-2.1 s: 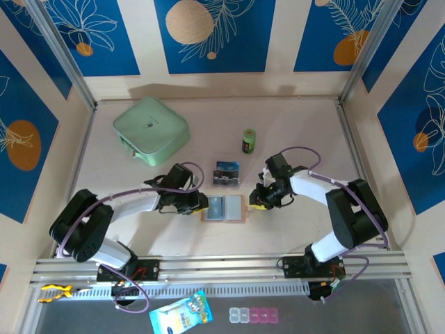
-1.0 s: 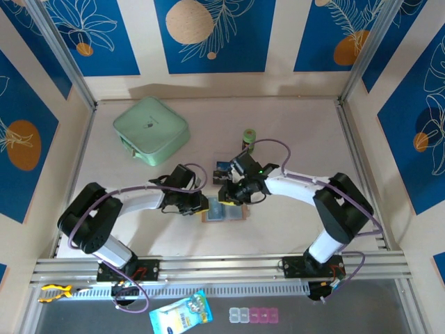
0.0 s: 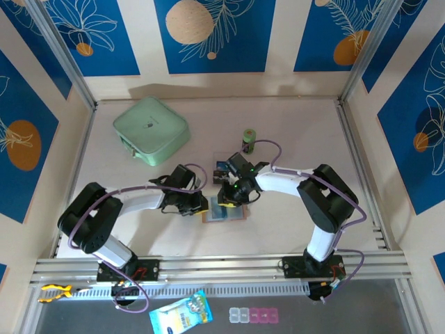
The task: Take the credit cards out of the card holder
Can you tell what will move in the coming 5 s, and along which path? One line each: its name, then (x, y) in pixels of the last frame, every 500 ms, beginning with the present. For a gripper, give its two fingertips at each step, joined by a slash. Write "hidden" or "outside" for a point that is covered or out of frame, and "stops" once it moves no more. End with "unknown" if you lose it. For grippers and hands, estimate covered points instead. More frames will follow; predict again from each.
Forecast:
blue credit card: (220, 207) (220, 208) (220, 208) (220, 208) (218, 207) (218, 207) (218, 207) (218, 207) (218, 207) (225, 205) (231, 189)
robot's left gripper: (204, 207)/(207, 206) (204, 202)/(207, 201) (215, 204)/(215, 204) (210, 209)/(210, 209) (209, 209)/(209, 209) (209, 208)/(210, 208) (211, 203)/(211, 203) stops
robot's right gripper: (224, 198)/(229, 199) (225, 194)/(230, 195) (229, 196)/(234, 197) (231, 201)/(237, 202) (224, 196)/(229, 197) (225, 198)/(229, 199) (225, 198)/(230, 199) (226, 199)/(231, 201) (225, 199)/(228, 200) (230, 197)/(231, 197) (241, 187)/(241, 187)

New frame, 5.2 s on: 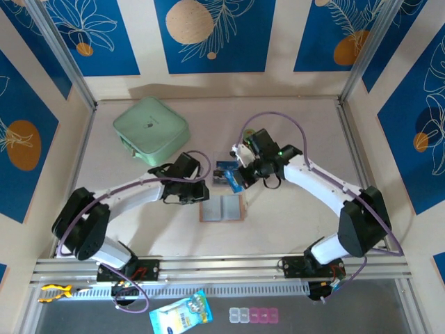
blue credit card: (234, 180) (231, 161) (230, 159) (228, 162) stops
robot's left gripper: (205, 195)/(206, 195) (189, 183)/(192, 183) (183, 184)/(186, 183) (186, 185)/(191, 183) (194, 190)/(197, 188) (203, 197)/(203, 197) (201, 208)/(201, 208) stops
robot's right gripper: (242, 173)/(242, 173) (240, 149)/(240, 149) (239, 155)/(239, 154) (237, 157)/(237, 155) (237, 153)/(239, 151) (230, 174)/(232, 174) (225, 186)/(231, 187) (216, 191)/(225, 193) (213, 199)/(219, 201) (215, 202)/(221, 203) (219, 201)/(225, 203)

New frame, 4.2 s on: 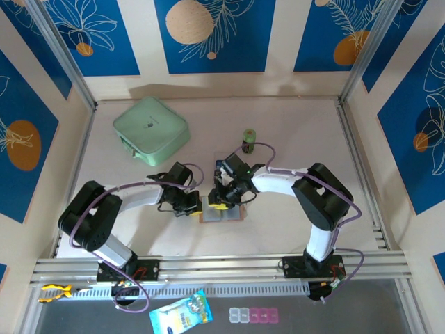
robot's left gripper: (200, 210)/(200, 209) (200, 210)/(200, 210) (200, 210)/(200, 209) (198, 204)/(199, 203) (206, 201)/(211, 199) (208, 202)/(213, 200) (210, 203)/(213, 202) (215, 198)/(218, 196) (225, 197)/(226, 197) (232, 198)/(236, 197) (232, 194)/(237, 192)
robot's right gripper: (213, 200)/(219, 201) (215, 202)/(222, 203) (219, 201)/(226, 202) (221, 201)/(226, 203) (222, 201)/(226, 203) (222, 201)/(226, 203) (222, 200)/(226, 202) (228, 191)/(232, 194) (239, 185)/(244, 188) (247, 188)/(251, 190) (246, 188)/(251, 191)

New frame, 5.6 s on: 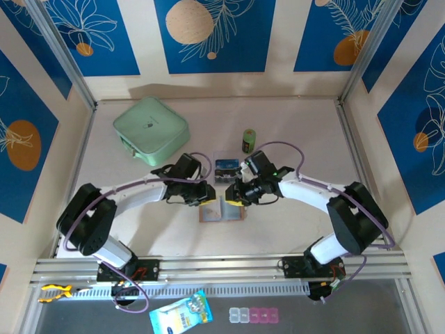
robot's left gripper: (210, 197)/(214, 196) (205, 203)/(207, 203) (206, 205)/(206, 205) (205, 207)/(205, 207) stops
robot's right gripper: (229, 195)/(233, 196) (225, 201)/(229, 202) (226, 202)/(230, 203) (220, 198)/(224, 200) (219, 200)/(223, 202) (218, 202)/(222, 203) (219, 201)/(224, 203) (221, 202)/(226, 202) stops

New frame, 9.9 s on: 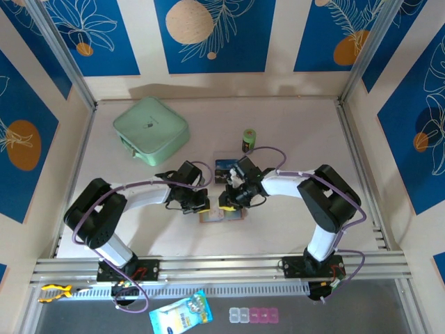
pale pink credit card: (216, 208) (217, 208) (227, 206) (234, 193) (233, 174) (233, 154) (232, 146) (235, 150) (234, 155) stops
robot's left gripper: (208, 207)/(208, 207) (208, 207)/(208, 207) (208, 207)/(208, 207) (207, 207)/(207, 207) (205, 207)/(208, 206) (201, 200)/(203, 199) (197, 199)/(199, 199) stops
robot's right gripper: (223, 201)/(227, 202) (226, 201)/(227, 202) (235, 199)/(235, 199) (243, 186)/(243, 186) (245, 158)/(245, 158) (241, 137)/(241, 137) (240, 143)/(240, 142) (240, 148)/(240, 148) (236, 155)/(236, 154) (237, 157)/(238, 154) (239, 147)/(240, 145)

